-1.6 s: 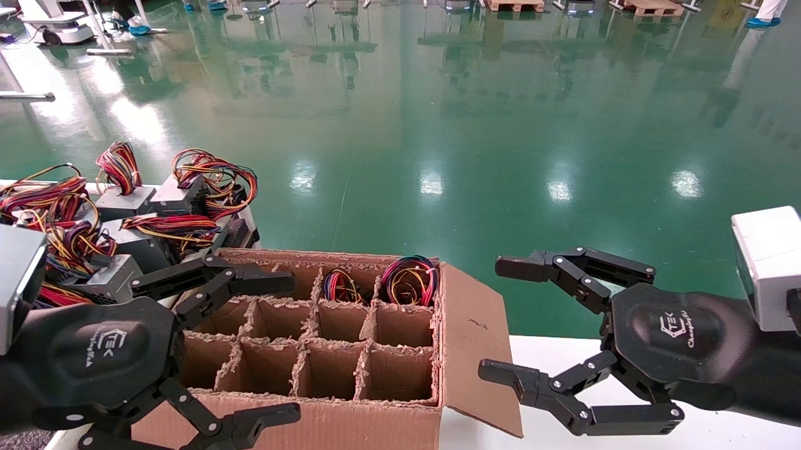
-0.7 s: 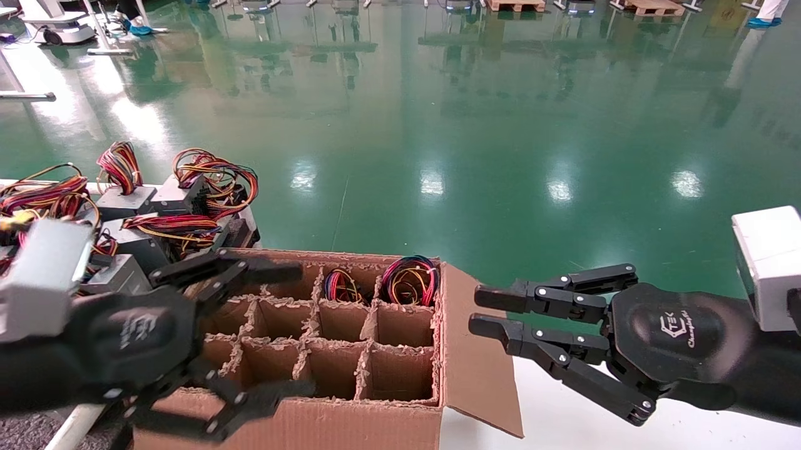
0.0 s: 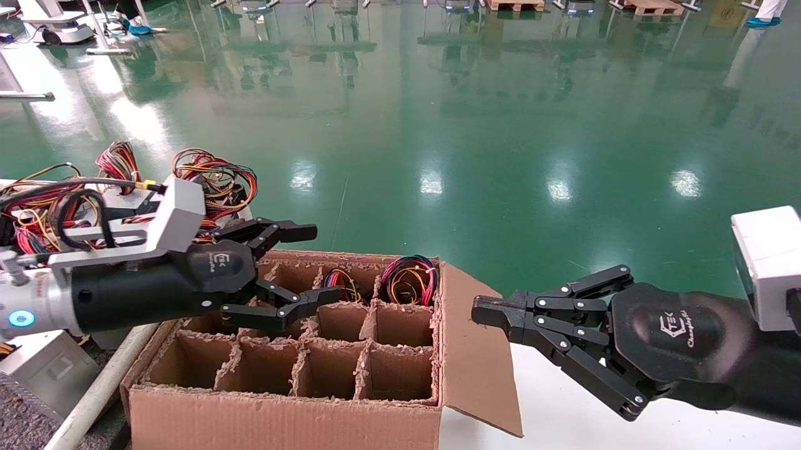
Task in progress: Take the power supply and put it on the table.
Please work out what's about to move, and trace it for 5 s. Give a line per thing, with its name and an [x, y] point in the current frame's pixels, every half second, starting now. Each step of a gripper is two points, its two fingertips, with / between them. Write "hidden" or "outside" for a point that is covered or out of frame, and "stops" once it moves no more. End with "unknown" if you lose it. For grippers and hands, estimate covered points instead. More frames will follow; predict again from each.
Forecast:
grey power supply with coloured cables: [407, 312] [407, 312] [407, 312] [407, 312] [407, 312] [407, 312] [407, 312] [407, 312] [407, 312] [408, 303] [407, 282]
robot's left gripper: [329, 301]/[314, 247] [344, 305]/[329, 254] [357, 306]/[341, 255] [374, 304]/[356, 256] [386, 281]/[363, 240] [404, 283]/[383, 241] [411, 291]/[393, 248] [414, 290]/[401, 257] [412, 279]/[406, 265] [408, 260]/[406, 256] [408, 223]/[406, 220]
robot's right gripper: [490, 315]/[490, 310] [490, 315]/[491, 310] [490, 324]/[493, 301] [496, 345]/[502, 285] [504, 361]/[512, 276] stops

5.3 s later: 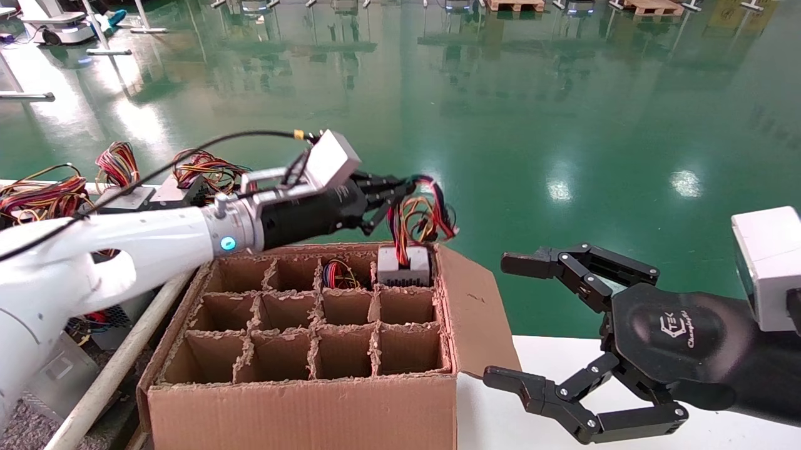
grey power supply with coloured cables: [407, 270] [398, 234] [360, 193] [267, 151] [151, 119] [30, 130] hidden hidden hidden hidden hidden
robot's left gripper: [410, 195]/[409, 193] [403, 138]/[401, 135] [358, 80]/[356, 77] [255, 12]/[252, 8] outside outside outside outside outside outside outside

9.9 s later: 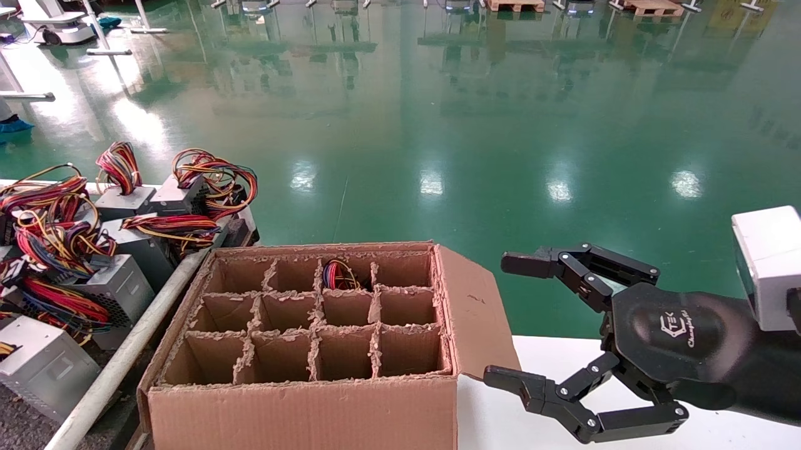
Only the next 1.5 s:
robot's left gripper: outside outside outside [52, 46]/outside

